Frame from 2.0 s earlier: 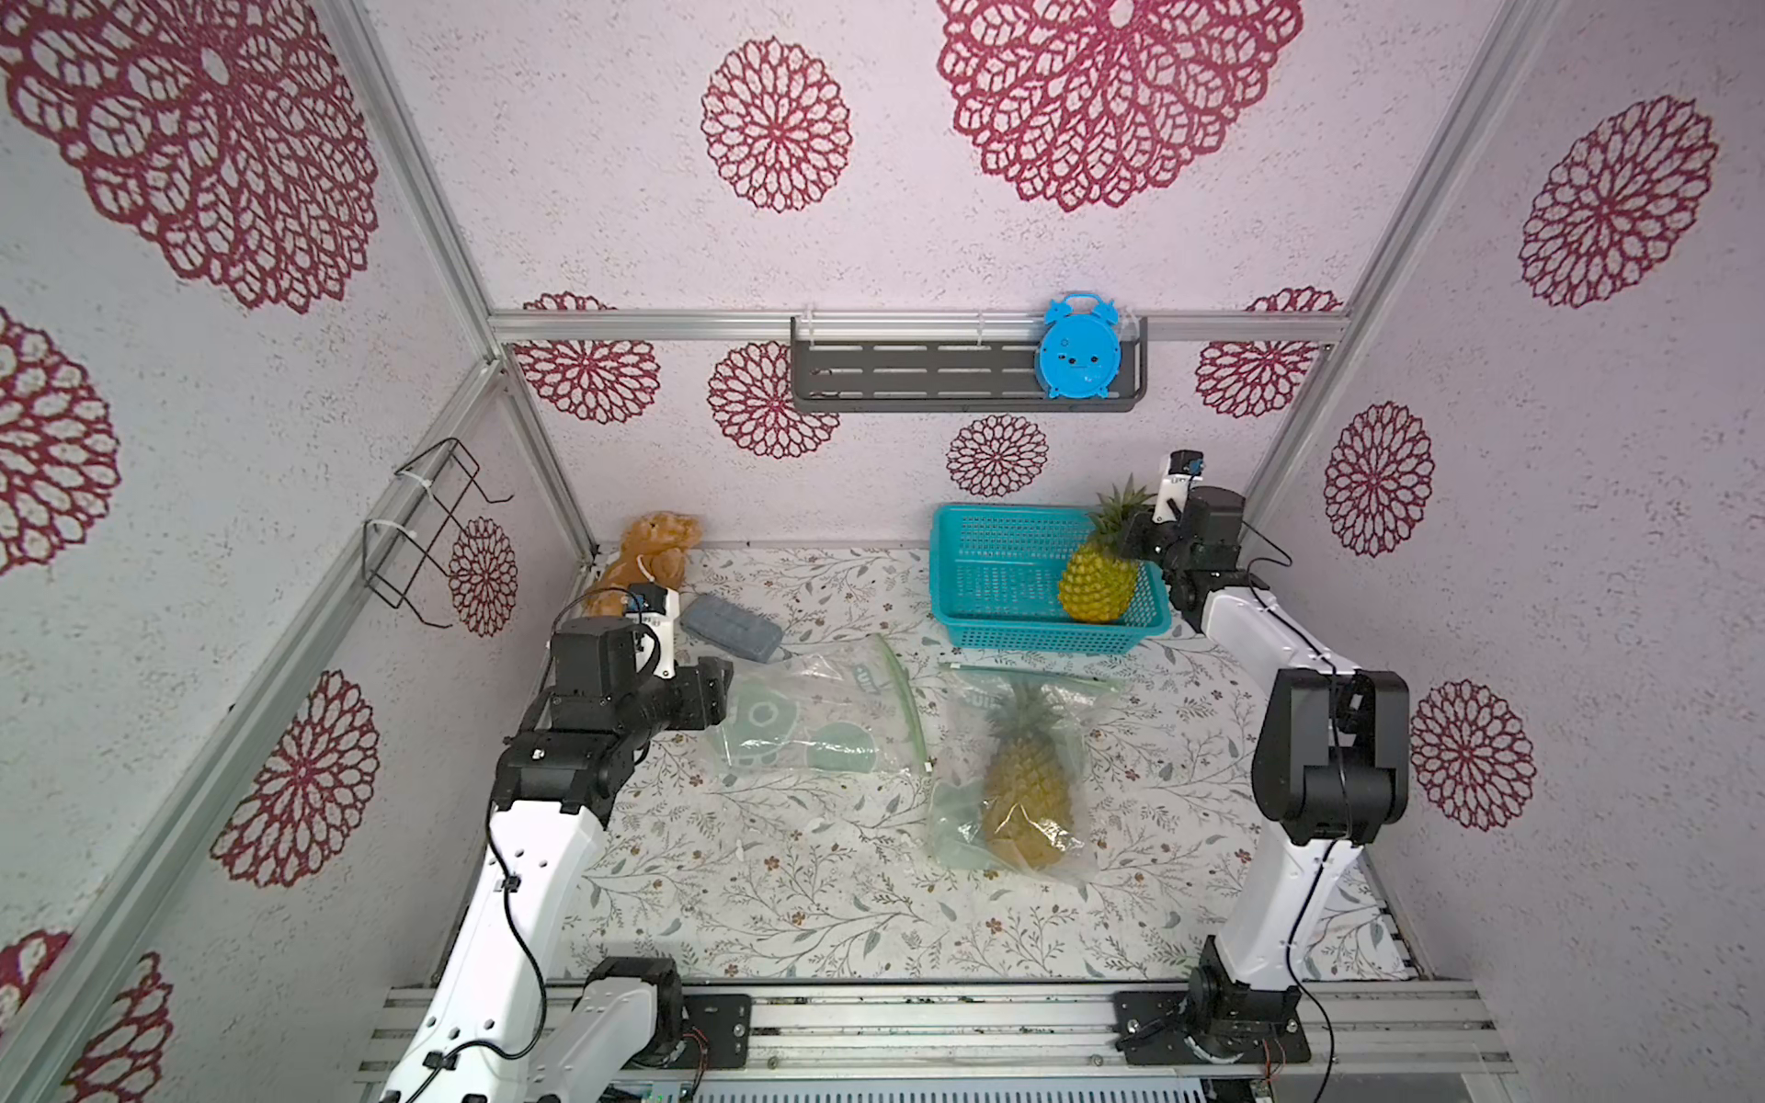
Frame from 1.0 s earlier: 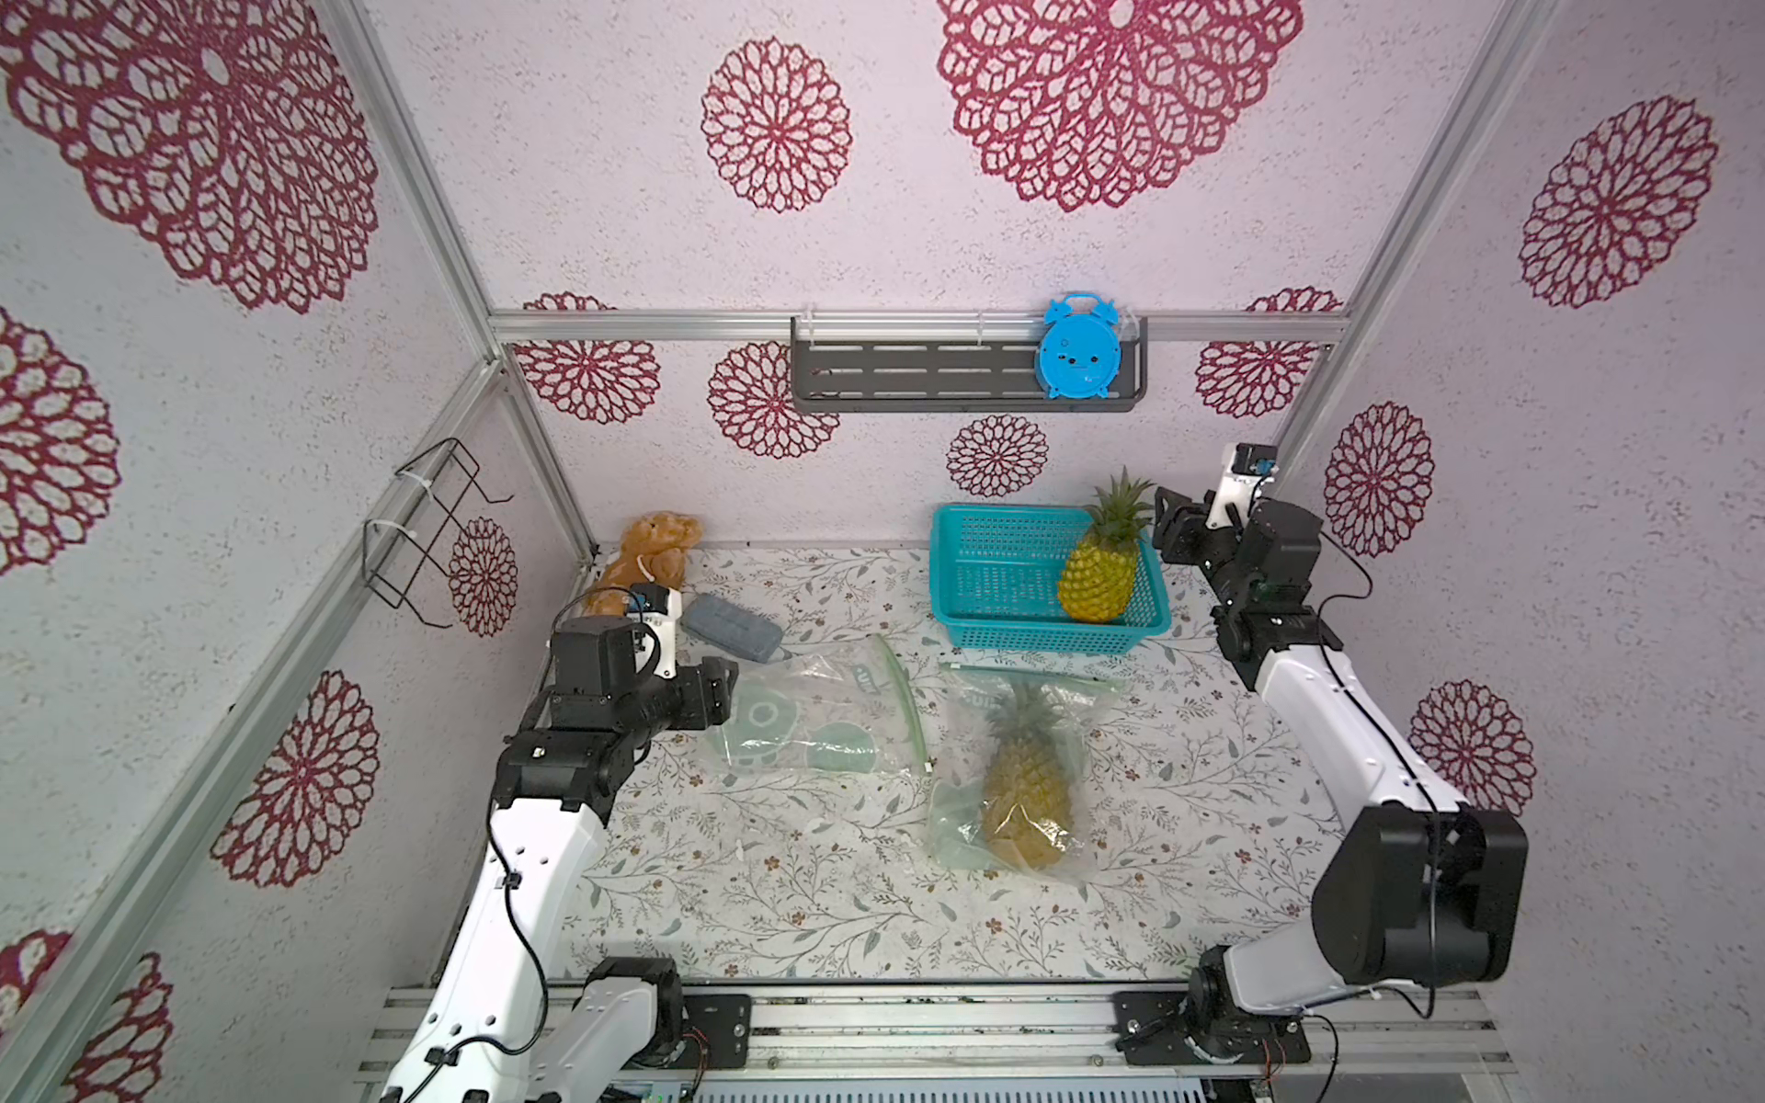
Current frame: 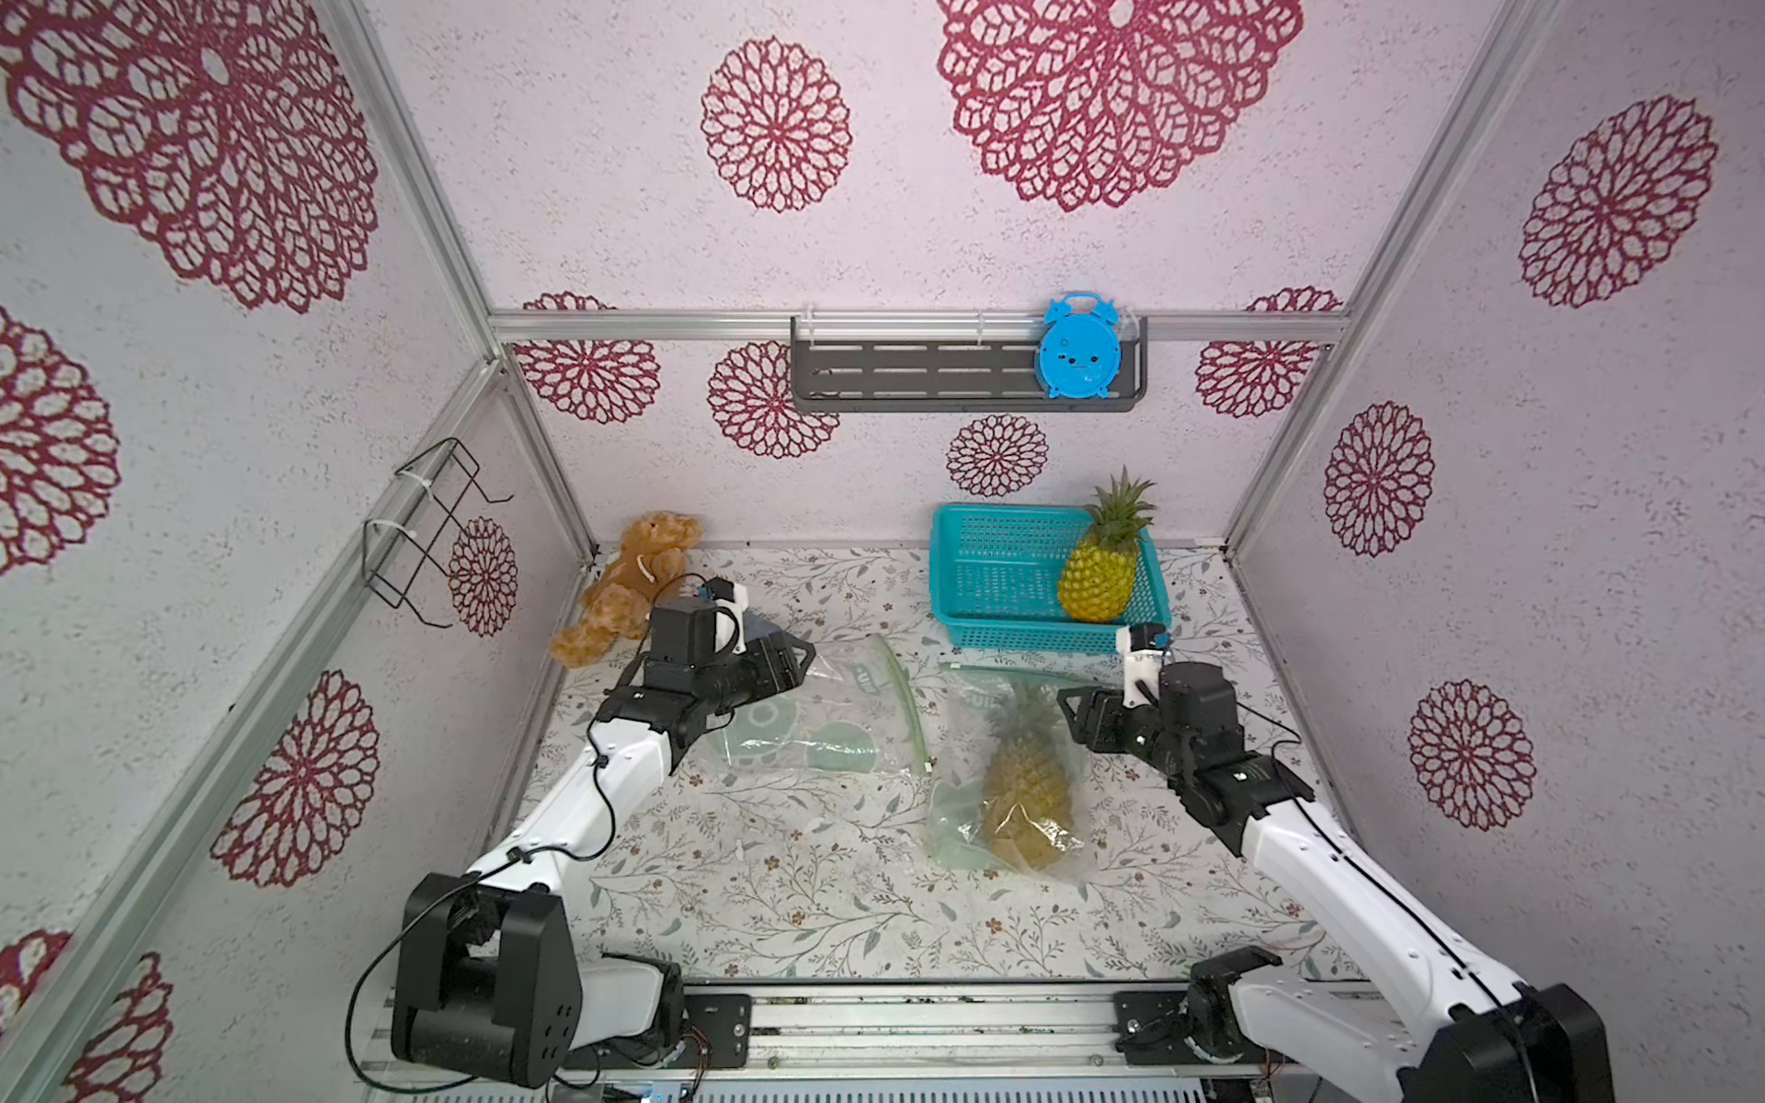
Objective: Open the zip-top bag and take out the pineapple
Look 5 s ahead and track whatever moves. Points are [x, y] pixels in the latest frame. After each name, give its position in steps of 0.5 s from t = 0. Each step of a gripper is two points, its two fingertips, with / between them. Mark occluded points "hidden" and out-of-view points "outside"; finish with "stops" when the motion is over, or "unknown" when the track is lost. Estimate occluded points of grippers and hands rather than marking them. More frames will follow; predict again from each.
pineapple: [1026, 783] [1026, 785] [1026, 786] [1026, 786] [1026, 789] [1040, 778] [1031, 764] [1006, 741] [987, 730] [983, 736] [1001, 732]
clear zip-top bag: [1015, 772] [1015, 772] [1017, 770] [1018, 769] [1018, 769] [1031, 761] [1020, 733] [1000, 711] stops
robot's left gripper: [774, 667]/[814, 652] [851, 669]/[889, 656] [919, 684]/[953, 674] [962, 693]/[991, 684] [983, 695]/[984, 694] [977, 663]/[978, 663] [994, 628]/[995, 628] [1036, 605]/[1037, 605] [1029, 641]/[1030, 642] [1025, 652]/[1026, 653] [1012, 654]/[1014, 656]
robot's right gripper: [1061, 696]/[1097, 699] [1036, 724]/[1067, 726] [1053, 740]/[1081, 743] [1052, 740]/[1080, 743] [1055, 729]/[1087, 731] [1080, 682]/[1121, 683] [1113, 627]/[1158, 623] [1125, 607]/[1164, 597] [1088, 648]/[1112, 627] [1075, 660]/[1088, 637] [1088, 645]/[1089, 644]

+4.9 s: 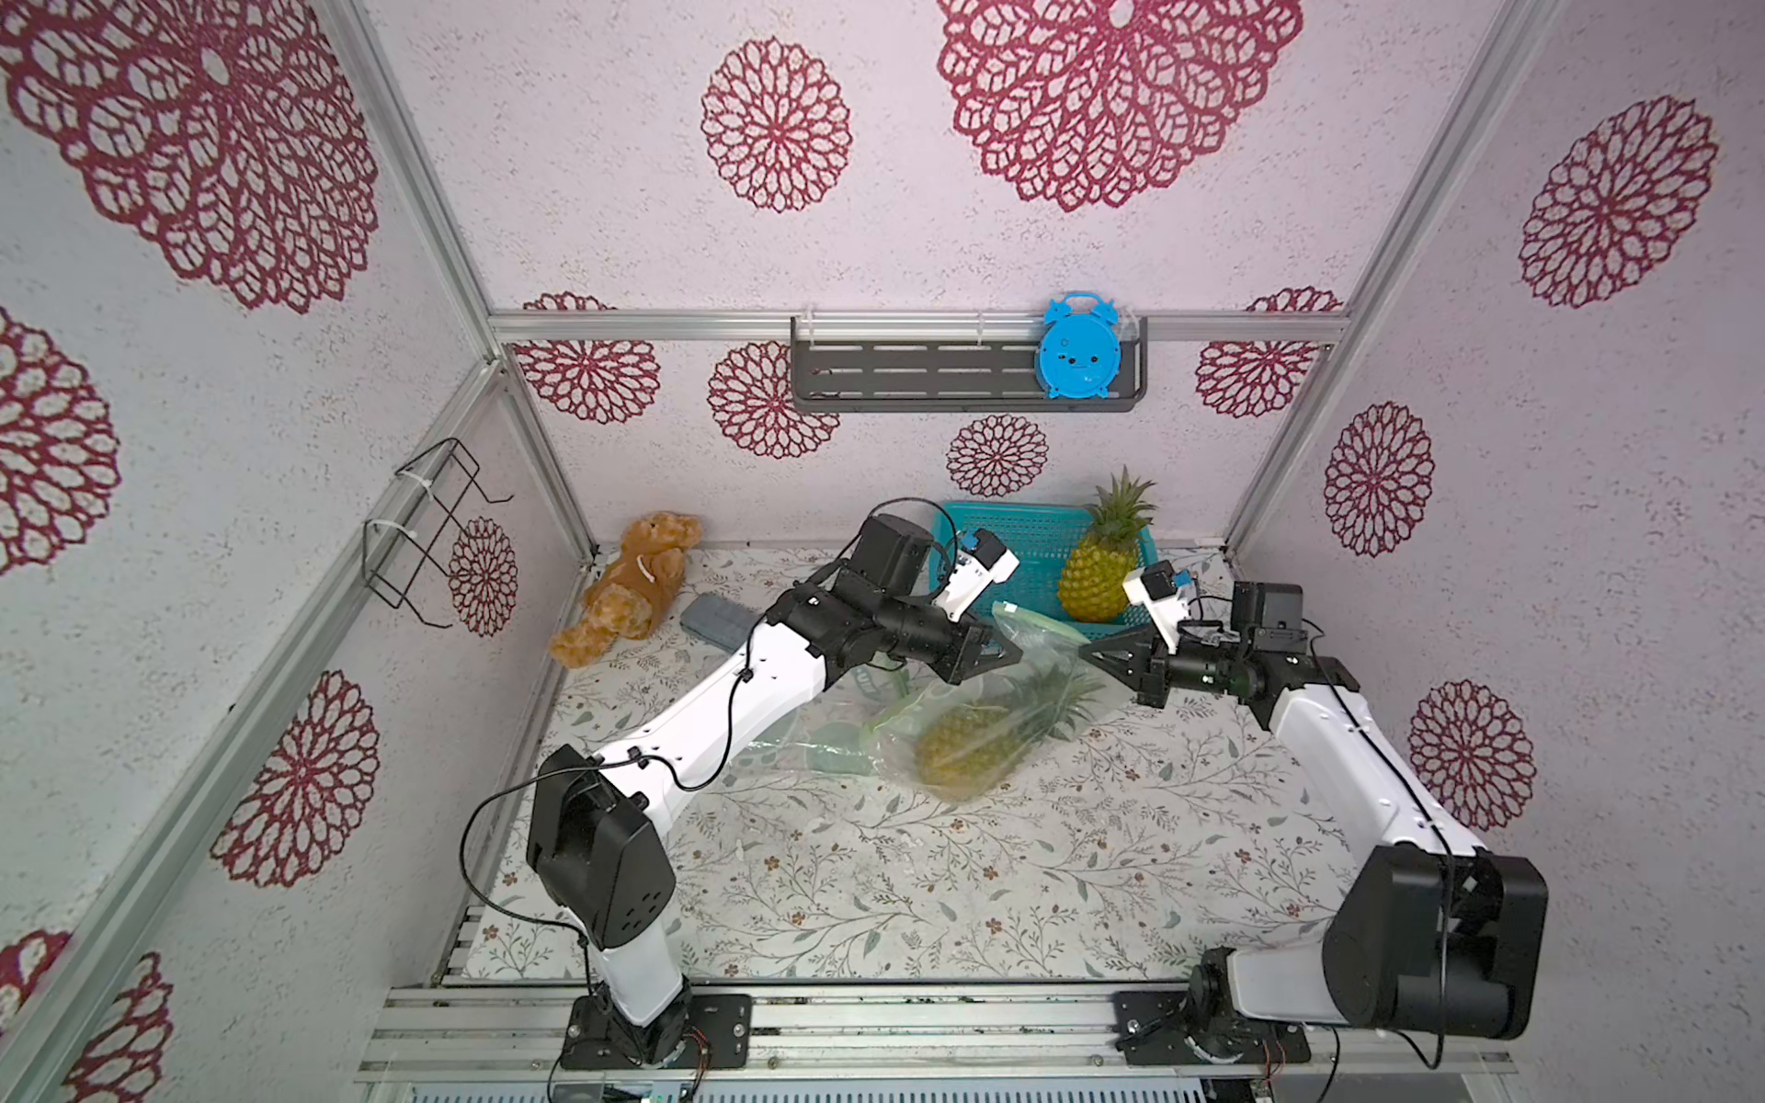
pineapple: [985, 736] [1067, 716] [1056, 725] stops
clear zip-top bag: [987, 706] [1042, 696] [1028, 708] stops
robot's left gripper: [1017, 656]/[1019, 656] [1009, 663]/[1011, 664] [961, 670]/[976, 681] [950, 644]/[967, 660] [963, 640]/[972, 648] stops
robot's right gripper: [1082, 650]/[1082, 649] [1096, 628]/[1097, 627] [1070, 656]/[1071, 655] [1060, 652]/[1061, 651] [1059, 651]/[1060, 650] [1036, 627]/[1052, 605] [977, 623]/[987, 598] [963, 637]/[968, 615] [957, 633]/[958, 622] stops

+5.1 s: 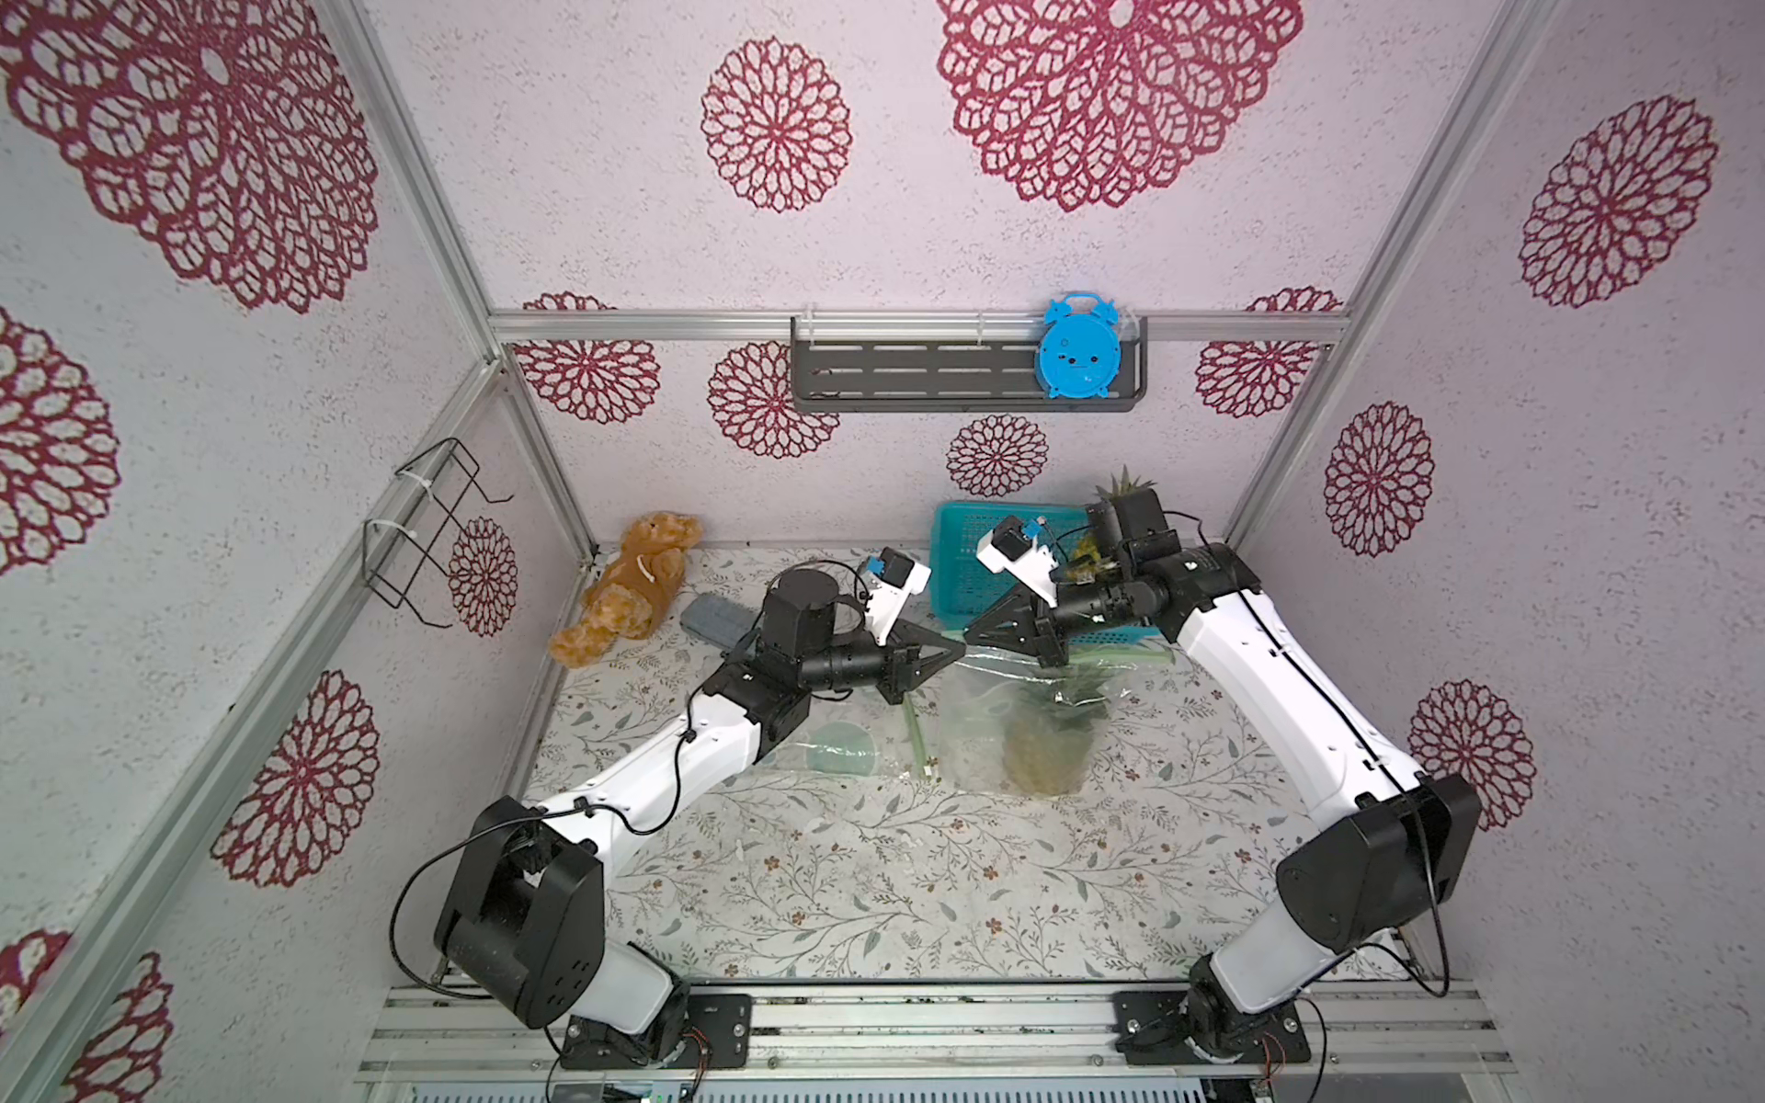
robot's left gripper: [958, 645]/[958, 646] [946, 639]/[948, 641] [933, 639]/[935, 640] [925, 634]/[926, 635] [919, 632]/[920, 633] [913, 631]/[914, 631] [946, 627]/[947, 628] [965, 645]/[966, 646] [979, 664]/[980, 665] stops
robot's right gripper: [970, 636]/[971, 633] [1006, 634]/[1006, 631] [1040, 641]/[1042, 638] [1079, 645]/[1081, 642] [1112, 653]/[1115, 651] [1122, 654]/[1125, 651] [1106, 665]/[1108, 663] [1106, 686]/[1108, 684] [1119, 709]/[1122, 707] [1140, 709]/[1143, 707] [1120, 690]/[1135, 680]

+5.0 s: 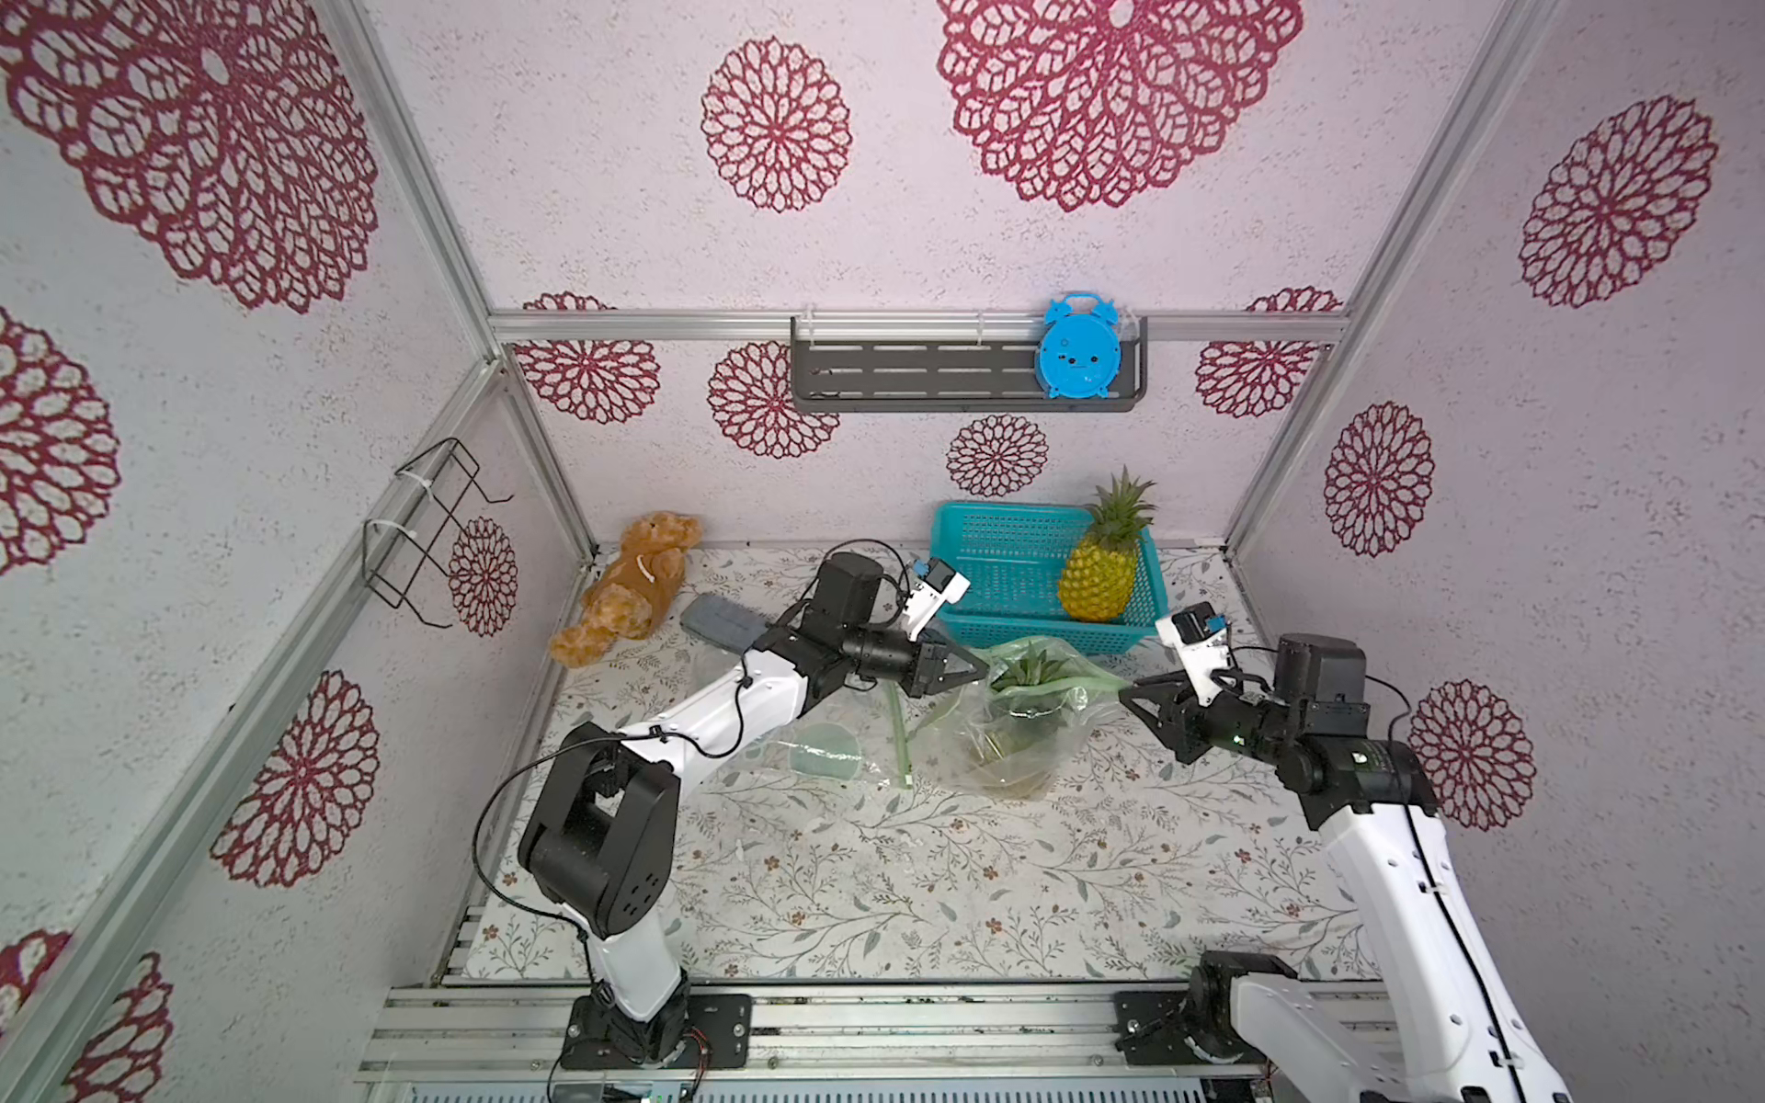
pineapple: [1020, 728] [1020, 726] [1018, 728] [1018, 728] [1018, 728] [1018, 728] [1027, 728] [1015, 700] [973, 641] [958, 627] [957, 620]
clear zip-top bag: [1015, 717] [1011, 717] [1009, 717] [1009, 717] [1007, 717] [1004, 717] [1011, 717] [998, 687] [960, 622] [947, 607] [946, 602]
robot's left gripper: [988, 672]/[988, 673] [986, 660]/[987, 661] [985, 658]/[986, 659] [984, 657]/[986, 658] [984, 657]/[986, 658] [984, 656]/[986, 657] [956, 645]/[971, 657] [863, 609]/[892, 607] [825, 641]/[860, 615] stops
robot's right gripper: [1121, 696]/[1135, 687] [1058, 649]/[1075, 633] [1024, 664]/[1039, 654] [1023, 670]/[1041, 660] [1009, 679]/[1033, 665] [1022, 675]/[1026, 673] [1033, 683]/[1038, 681] [1033, 635]/[1038, 632] [999, 562]/[1004, 559] [974, 547]/[978, 544] [973, 537]/[978, 535]

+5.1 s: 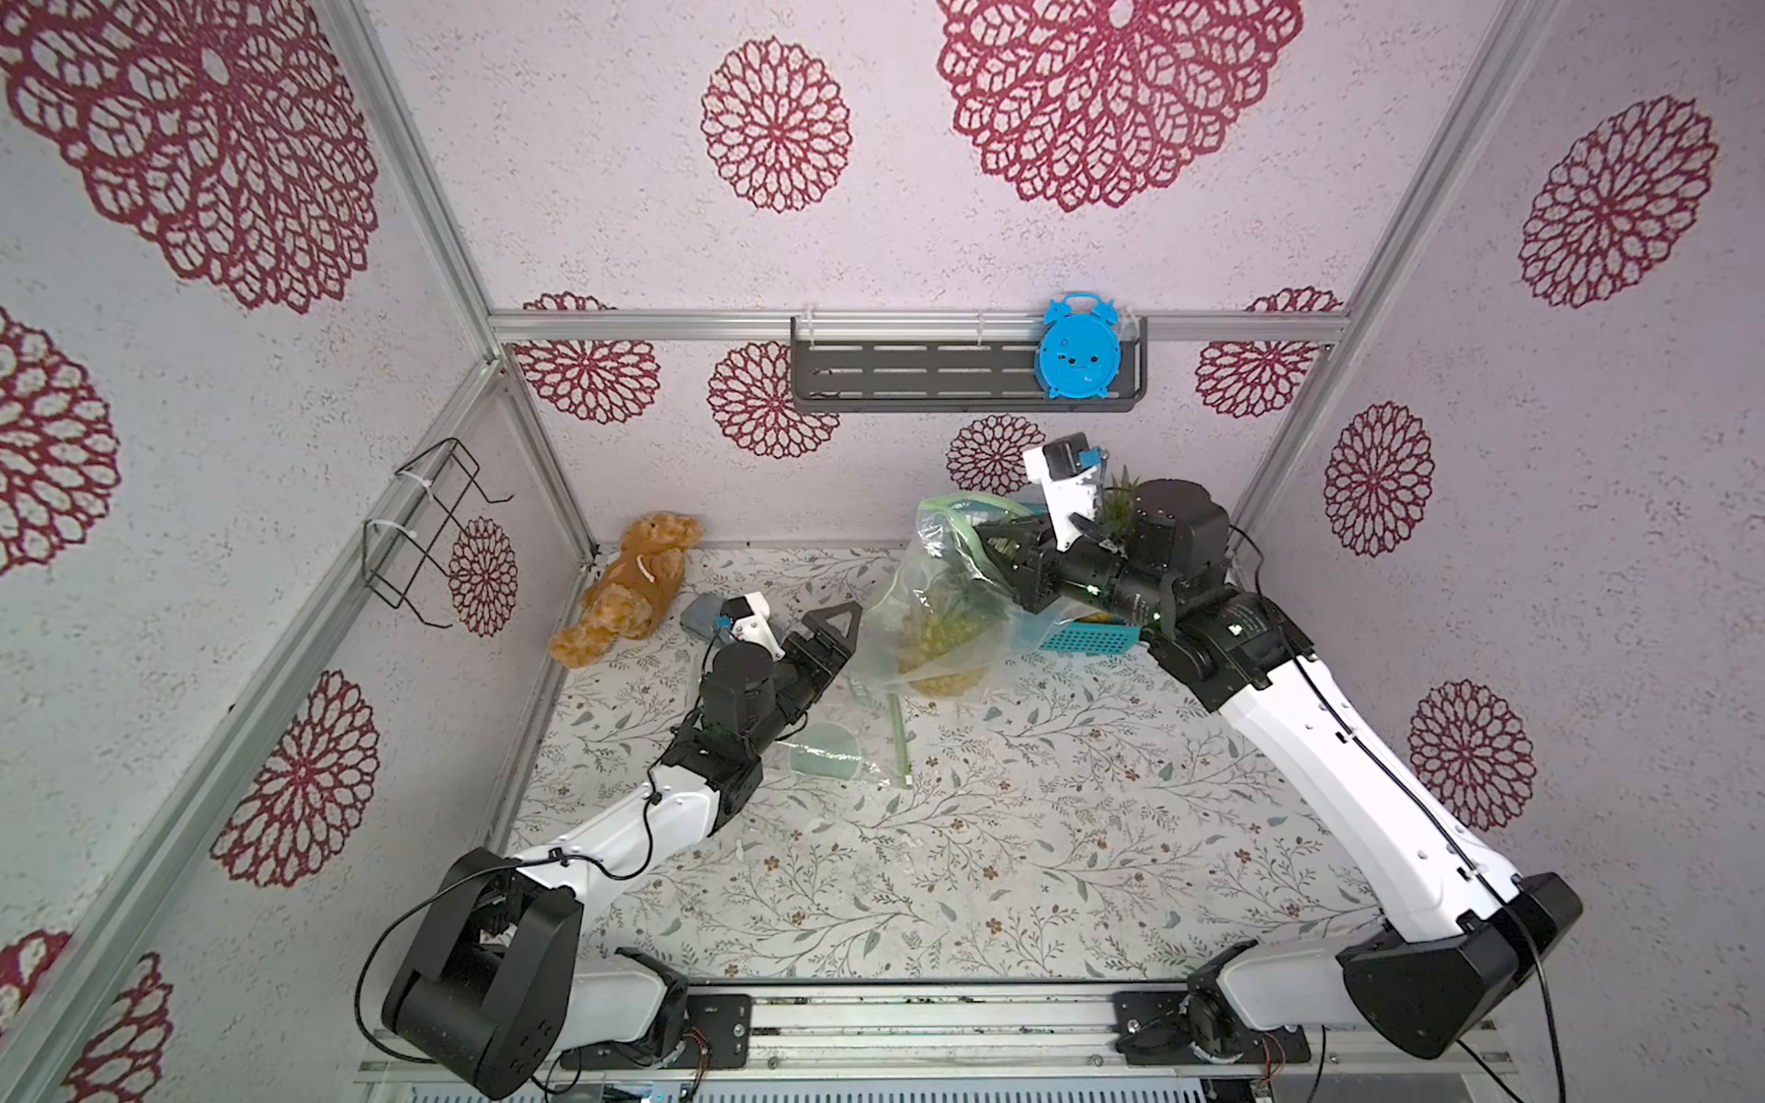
clear zip-top bag: [946, 601] [946, 604] [946, 604] [940, 628] [935, 645] [931, 657] [927, 670] [925, 670] [924, 665] [932, 678] [927, 686]
robot's left gripper: [833, 643]/[857, 608] [844, 637]/[863, 604] [862, 623]/[863, 622] [854, 636]/[855, 636] [820, 659]/[822, 659] [807, 670]/[808, 670] [812, 675]/[814, 675] [811, 679]/[813, 679] [820, 676]/[822, 676] [832, 690]/[834, 691] [827, 698]/[829, 699]
robot's right gripper: [973, 534]/[978, 531] [972, 536]/[976, 533] [970, 540]/[975, 537] [984, 555]/[989, 552] [1005, 558]/[1010, 555] [1018, 558]/[1024, 555] [1023, 548]/[1028, 545] [1031, 528]/[1036, 525] [1015, 515]/[1019, 512] [986, 513]/[990, 510] [1007, 496]/[1011, 493]

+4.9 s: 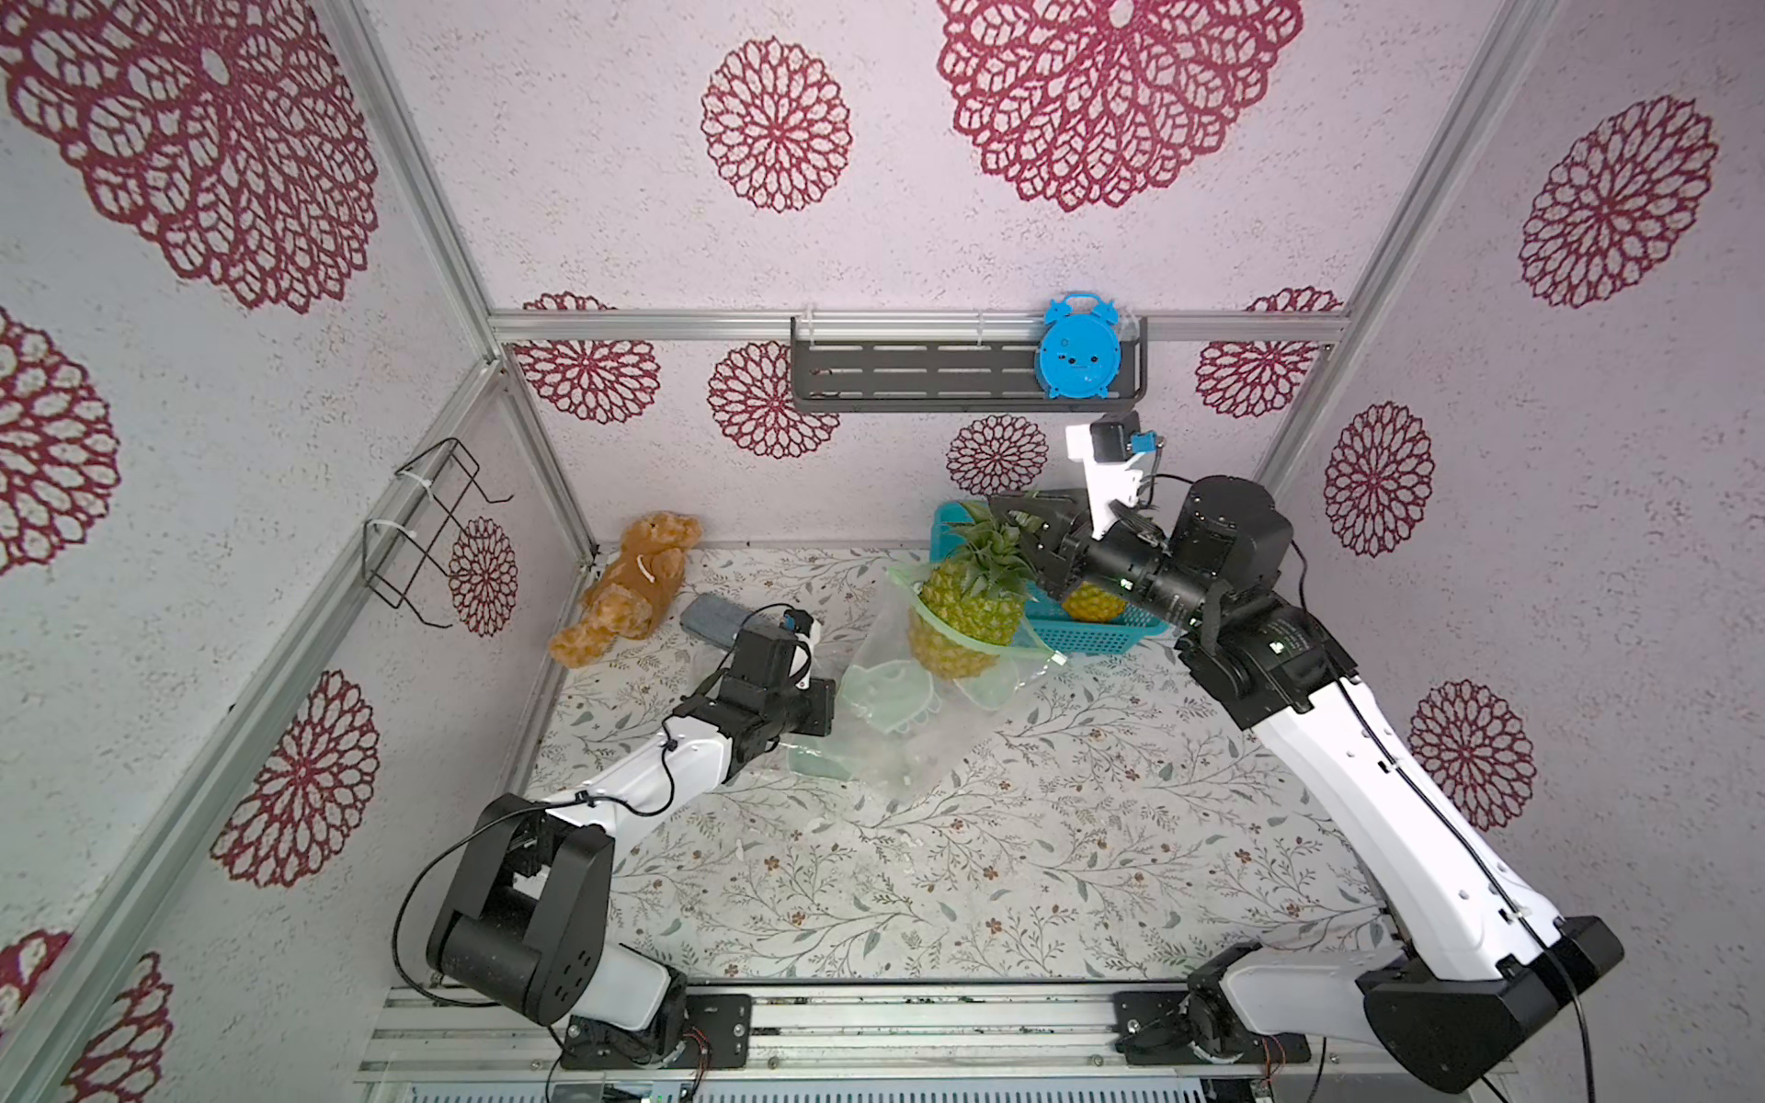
pineapple: [974, 601] [996, 590] [1015, 585] [1070, 587] [1125, 589] [1127, 590] [1088, 580] [1053, 565] [1034, 562] [1020, 564] [1006, 565]
clear zip-top bag: [929, 684] [918, 695] [918, 703] [930, 719] [941, 735] stops
clear zip-top bag: [800, 717] [800, 717] [789, 717] [765, 715] [741, 712] [724, 715] stops
robot's left gripper: [827, 697]/[830, 697] [826, 701]/[828, 701] [821, 710]/[823, 710] [840, 676]/[843, 676] [843, 670]/[845, 670] [843, 687]/[846, 686] [820, 685]/[854, 679] [799, 677]/[836, 672] stops
robot's right gripper: [997, 500]/[1001, 497] [1034, 494]/[1039, 490] [1062, 481]/[1067, 477] [1109, 486]/[1116, 483] [1164, 491]/[1173, 490] [1175, 500]/[1183, 500] [1125, 492]/[1131, 492] [1091, 473]/[1095, 473] [1077, 466]/[1081, 467] [1053, 483]/[1057, 483] [1016, 492]/[1021, 492]

